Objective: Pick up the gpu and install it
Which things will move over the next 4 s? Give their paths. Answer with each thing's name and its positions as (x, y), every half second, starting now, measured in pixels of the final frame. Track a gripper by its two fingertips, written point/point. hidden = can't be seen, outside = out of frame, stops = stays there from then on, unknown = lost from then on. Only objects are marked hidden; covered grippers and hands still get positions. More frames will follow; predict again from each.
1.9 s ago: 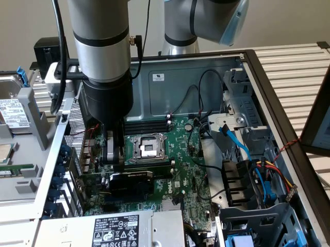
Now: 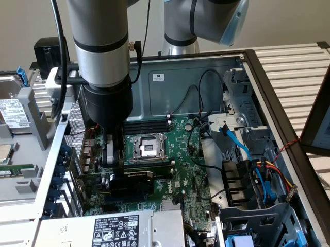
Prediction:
robot gripper: (119, 175)/(119, 172) (119, 176)/(119, 172) (119, 176)/(119, 172) (119, 176)/(119, 172) (119, 176)/(119, 173) (119, 177)/(119, 173) (117, 172)/(118, 165) (116, 166)/(117, 158) (115, 158)/(116, 151)

